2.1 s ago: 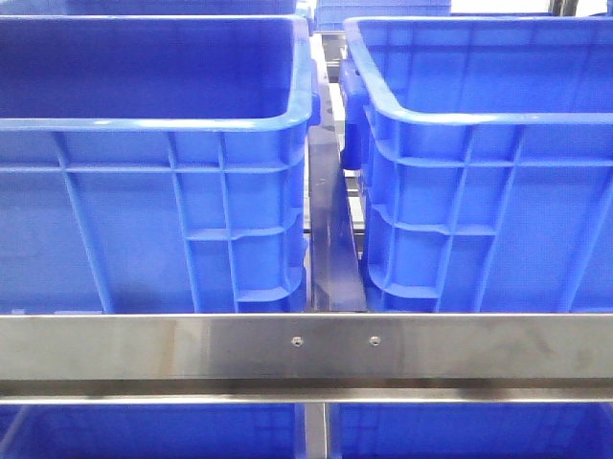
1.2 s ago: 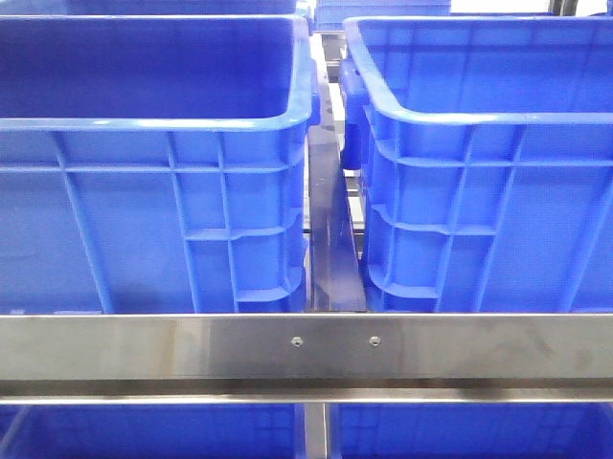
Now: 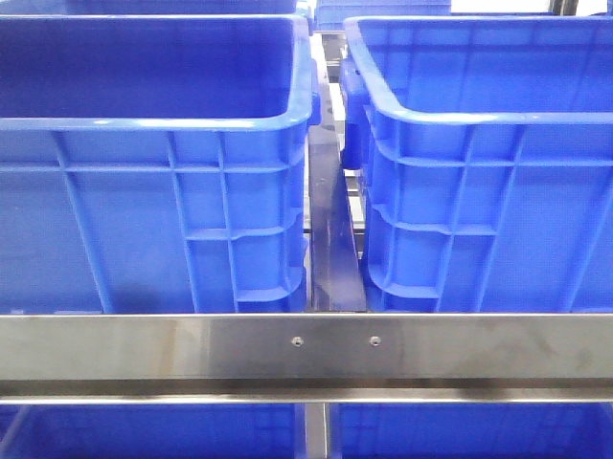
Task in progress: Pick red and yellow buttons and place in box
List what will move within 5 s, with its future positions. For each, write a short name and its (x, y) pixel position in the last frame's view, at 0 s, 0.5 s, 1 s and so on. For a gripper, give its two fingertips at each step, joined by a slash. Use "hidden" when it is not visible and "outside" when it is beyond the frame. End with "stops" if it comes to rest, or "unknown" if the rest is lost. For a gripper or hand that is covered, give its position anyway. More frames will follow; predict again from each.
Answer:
left gripper: outside outside (23, 85)/(109, 80) (68, 156)/(143, 149) (90, 191)/(149, 186) (103, 189)/(132, 186) outside outside outside outside outside

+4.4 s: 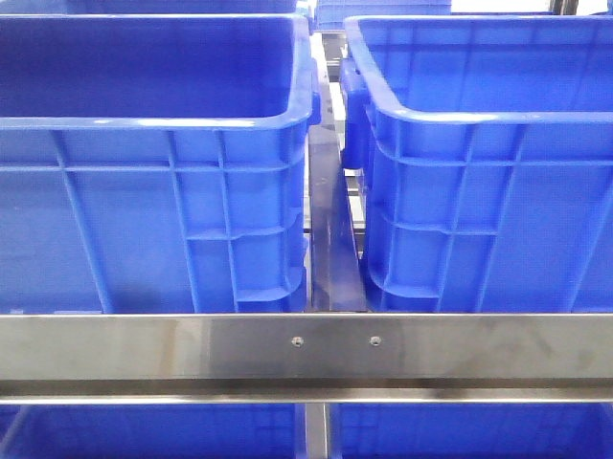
red push button: hidden hidden hidden hidden hidden hidden hidden hidden (419, 2) (492, 20) (531, 69)
right gripper: outside outside outside outside outside outside outside outside outside (540, 3)/(574, 10) (520, 46)/(557, 51)

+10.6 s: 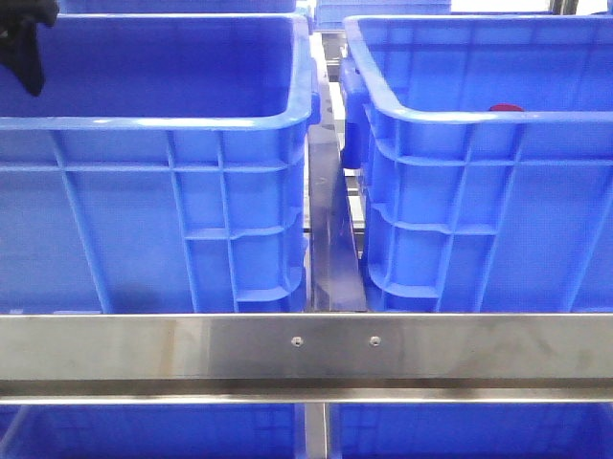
left gripper: (0, 96)/(36, 93) (0, 161)/(31, 156) (3, 172)/(33, 168) (5, 184)/(35, 180) (8, 193)/(36, 189) outside outside outside outside outside outside

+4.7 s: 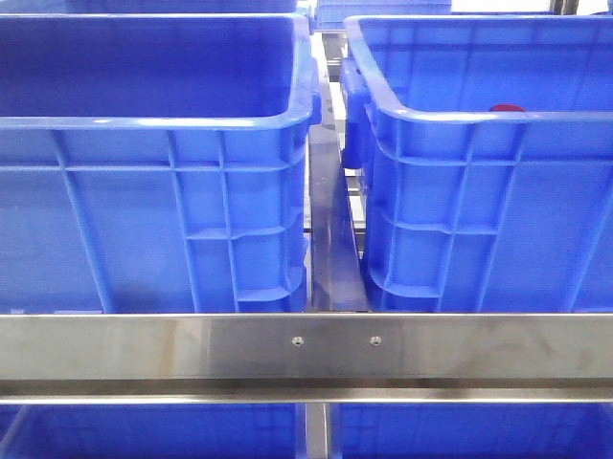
yellow push button: hidden hidden hidden hidden hidden hidden hidden hidden (603, 37) (601, 88) hidden
right gripper: outside outside outside outside outside outside outside outside outside (581, 71)/(610, 78) (566, 109)/(602, 114)

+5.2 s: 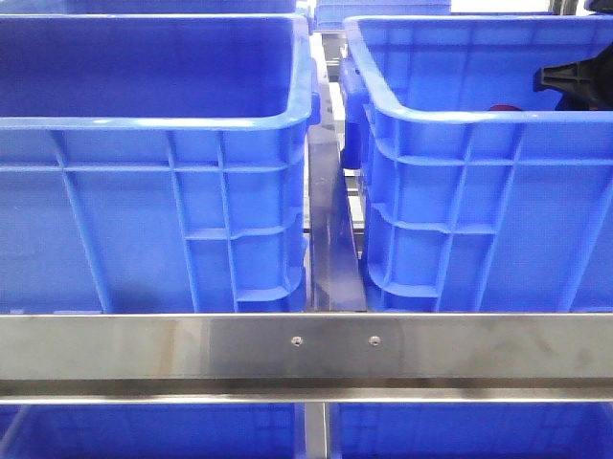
right gripper: (560, 124)/(599, 129) (556, 136)/(611, 140) (578, 37)/(611, 45) outside outside outside outside outside outside outside outside

